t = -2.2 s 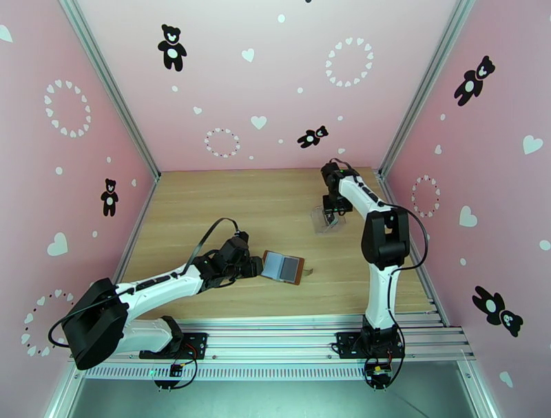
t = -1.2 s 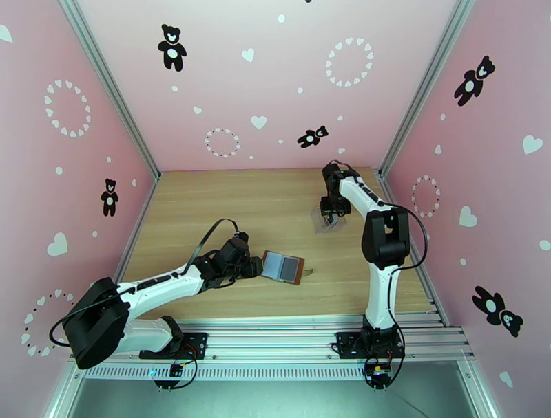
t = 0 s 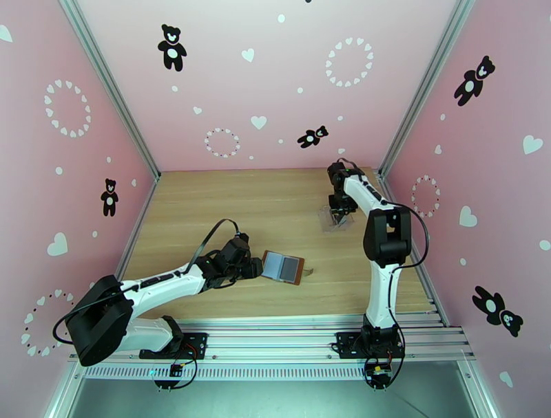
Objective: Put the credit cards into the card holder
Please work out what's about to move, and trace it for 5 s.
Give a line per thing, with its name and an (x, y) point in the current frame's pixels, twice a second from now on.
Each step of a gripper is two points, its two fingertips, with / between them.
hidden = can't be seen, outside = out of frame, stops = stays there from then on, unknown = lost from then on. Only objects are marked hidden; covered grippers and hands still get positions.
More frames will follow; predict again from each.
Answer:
clear plastic card box: (336, 218) (342, 218) (342, 218) (342, 218) (342, 218) (343, 218) (344, 218) stops

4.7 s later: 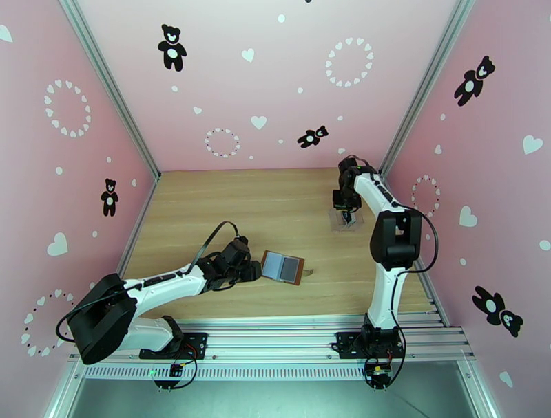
black credit card: (346, 217) (347, 217) (346, 216) (344, 216) hidden hidden hidden (348, 215) (349, 213) (300, 251) (292, 267)
right gripper: (343, 214)/(350, 213) (342, 219)/(350, 218) (341, 219)/(349, 218) (339, 219)/(348, 218) (340, 220)/(348, 218) (342, 220)/(348, 218) (344, 217)/(348, 217) (345, 214)/(349, 213) (345, 212)/(349, 211) (301, 248)/(303, 250) (294, 262)/(296, 264)

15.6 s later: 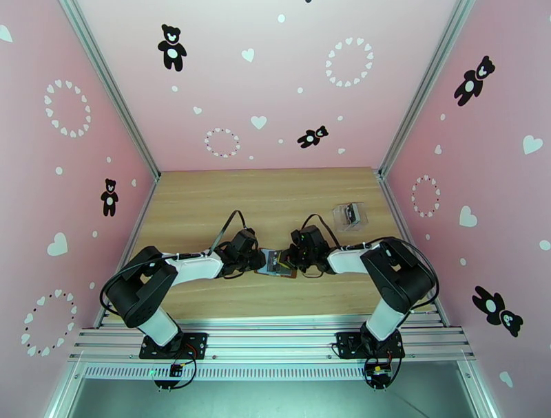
brown leather card holder: (275, 263) (275, 263) (275, 263) (275, 263) (274, 263) (268, 267) (263, 270) stops
black credit card: (275, 261) (273, 261) (272, 261) (270, 261) (268, 261) (261, 266) (255, 268) stops
left gripper: (264, 258)/(263, 264) (264, 258)/(263, 264) (264, 258)/(263, 264) (264, 258)/(263, 264) (263, 259)/(262, 265) (258, 265)/(258, 271) (253, 268)/(253, 274) (251, 268)/(251, 274) (252, 267)/(252, 273) (256, 267)/(256, 273) (261, 267)/(261, 273)
right gripper: (279, 259)/(280, 261) (280, 256)/(281, 261) (278, 255)/(279, 261) (275, 255)/(275, 261) (270, 255)/(271, 261) (269, 255)/(271, 261) (265, 259)/(267, 265) stops

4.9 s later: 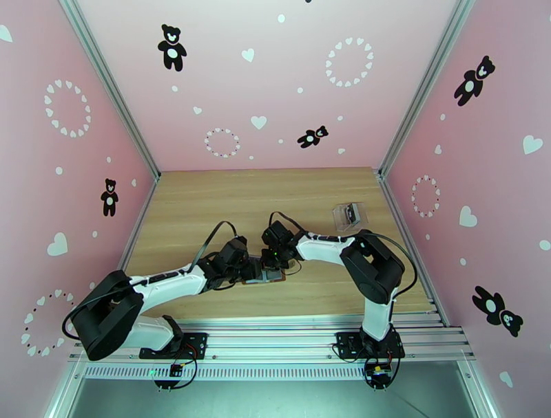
left gripper: (260, 267)/(260, 273) (264, 265)/(264, 271) (268, 263)/(267, 269) (282, 261)/(281, 267) (277, 259)/(276, 265) (267, 263)/(267, 269) (264, 266)/(263, 272) stops
right gripper: (261, 261)/(263, 267) (265, 260)/(267, 266) (269, 258)/(271, 264) (286, 253)/(288, 258) (315, 224)/(318, 229) (339, 211)/(345, 213) (347, 215)/(355, 214) (348, 218)/(356, 217) (350, 219)/(357, 218) stops

